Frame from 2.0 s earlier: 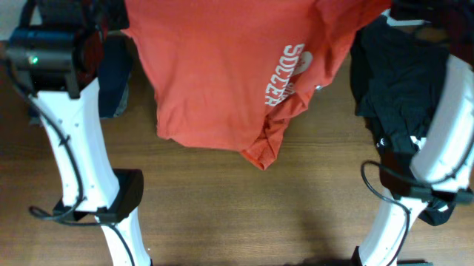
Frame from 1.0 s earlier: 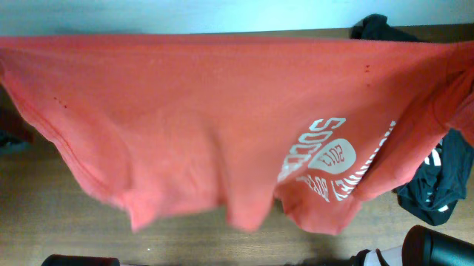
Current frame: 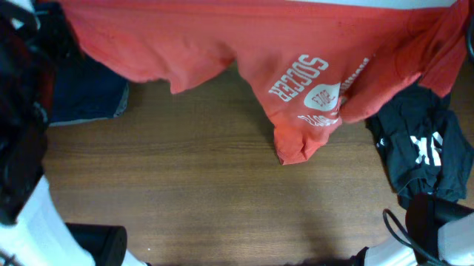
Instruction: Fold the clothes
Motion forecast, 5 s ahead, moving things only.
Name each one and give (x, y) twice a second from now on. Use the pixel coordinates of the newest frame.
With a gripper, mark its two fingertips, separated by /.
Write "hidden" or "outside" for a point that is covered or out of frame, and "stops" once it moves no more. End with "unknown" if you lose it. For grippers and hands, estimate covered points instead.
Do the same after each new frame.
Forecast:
red soccer t-shirt: (285, 55) (256, 111) (249, 136) (258, 133) (268, 103) (265, 109) (265, 120) stops
robot's left gripper: (38, 15)/(38, 15) outside outside (58, 44)/(58, 44) (121, 37)/(121, 37) (134, 26)/(134, 26) (113, 37)/(150, 34) (128, 58)/(172, 59) (142, 78)/(190, 82) (160, 140)/(197, 138) (175, 165)/(192, 161)
robot's right gripper: outside outside outside outside (370, 18)/(371, 17) (342, 7)/(344, 7) (341, 7)/(373, 9) (382, 6)/(431, 7) (411, 48)/(468, 57) (364, 100)/(407, 112) (357, 107)/(398, 118)

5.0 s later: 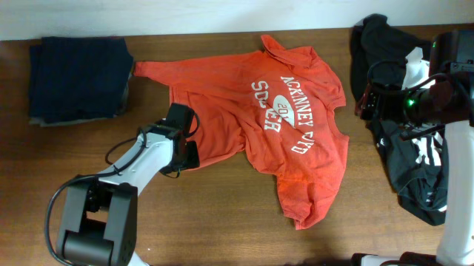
red soccer t-shirt: (265, 120) (262, 122) (256, 124) (249, 124) (248, 125) (251, 116) (250, 104) (243, 109) (248, 114) (253, 119) (250, 123)
robot's left gripper: (175, 165)/(192, 161) (151, 162)/(151, 162) (117, 140)/(117, 140) (107, 141)/(107, 141) (112, 145)/(112, 145) (98, 138)/(98, 138) (69, 113)/(69, 113) (13, 88)/(13, 88) (4, 91)/(4, 91) (68, 69)/(68, 69) (104, 46)/(104, 46)
robot's right gripper: (357, 107)/(398, 118) (354, 121)/(394, 132) (317, 184)/(350, 193) (302, 206)/(320, 213) (299, 195)/(310, 197) (347, 154)/(347, 154) (401, 80)/(401, 80) outside outside (412, 43)/(412, 43) (367, 35)/(367, 35)

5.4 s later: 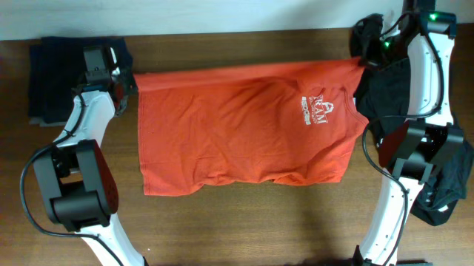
robot's left gripper: (122, 80)/(122, 80) (128, 109)/(128, 109) (113, 125)/(140, 117) (81, 97)/(120, 85) (88, 152)/(126, 129) (131, 192)/(155, 174) (142, 195)/(157, 184) (158, 176)/(159, 175) (160, 176)/(160, 176) (157, 169)/(157, 169) (157, 169)/(157, 169)
robot's right gripper: (361, 64)/(361, 64) (358, 101)/(358, 101) (354, 99)/(369, 105) (386, 37)/(419, 49) (385, 115)/(423, 129) (342, 169)/(370, 184) (337, 174)/(365, 189) (337, 177)/(364, 192) (335, 187)/(360, 201) (331, 182)/(346, 191) (320, 180)/(332, 186)

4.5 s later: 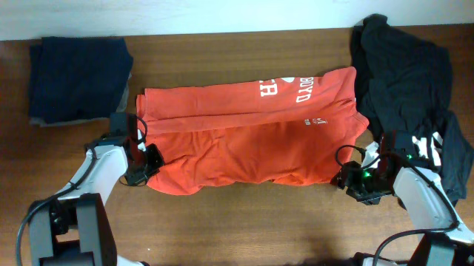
red soccer t-shirt: (248, 133) (248, 133) (248, 134) (246, 135) (243, 134) (243, 134) (243, 134) (244, 134) (249, 136) (253, 137) (257, 136)
robot's left gripper: (157, 169)/(157, 169) (157, 169)/(157, 169) (157, 168)/(157, 168) (156, 169)/(156, 169) (154, 169)/(154, 169) (154, 169)/(154, 169) (154, 170)/(154, 170) (153, 173)/(153, 173) (135, 160)/(135, 160) (129, 158)/(129, 158) (132, 143)/(132, 143)
robot's right gripper: (331, 183)/(346, 192) (322, 180)/(333, 186) (327, 174)/(331, 175) (340, 172)/(340, 172) (312, 138)/(325, 141) (326, 138)/(343, 143) (328, 149)/(343, 153) (343, 156)/(343, 156) (389, 158)/(390, 158) (382, 138)/(383, 138) (353, 117)/(354, 117)

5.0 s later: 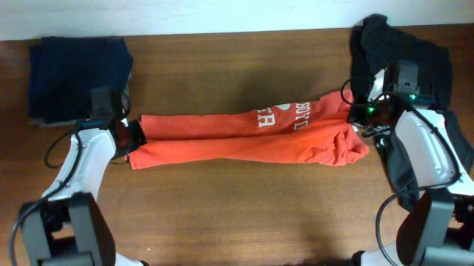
robot's left gripper: (133, 142)/(133, 142) (132, 135)/(132, 135) (111, 138)/(140, 126) (118, 143)/(150, 136) (135, 136)/(154, 131) (147, 140)/(148, 140) (123, 120)/(124, 119) (202, 111)/(203, 111) (216, 110)/(246, 118) (185, 110)/(216, 112) (183, 110)/(214, 113)
robot's right gripper: (353, 116)/(353, 116) (350, 104)/(350, 104) (340, 107)/(356, 113) (340, 111)/(359, 116) (338, 111)/(357, 116) (338, 111)/(357, 116) (338, 110)/(358, 116) (337, 110)/(358, 116) (337, 110)/(358, 116) (328, 119)/(350, 125) (304, 125)/(328, 134)

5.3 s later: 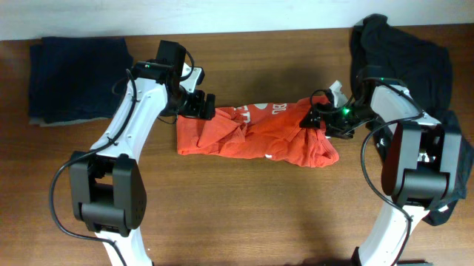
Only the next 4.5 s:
red soccer t-shirt: (261, 132) (284, 131) (280, 125) (254, 125) (241, 131) (241, 131) (241, 132) (238, 136) (235, 140) (235, 141)
robot's left gripper: (183, 111)/(214, 113) (182, 111)/(214, 114) (164, 108)/(196, 108) (103, 111)/(136, 103) (103, 110)/(136, 102) stops
robot's right gripper: (301, 125)/(322, 133) (326, 135)/(326, 135) (328, 114)/(329, 114) (248, 112)/(248, 112) (223, 135)/(242, 129) (245, 130)/(264, 127) (248, 137)/(248, 137) (204, 171)/(218, 165) (234, 109)/(252, 105) (221, 127)/(237, 125)

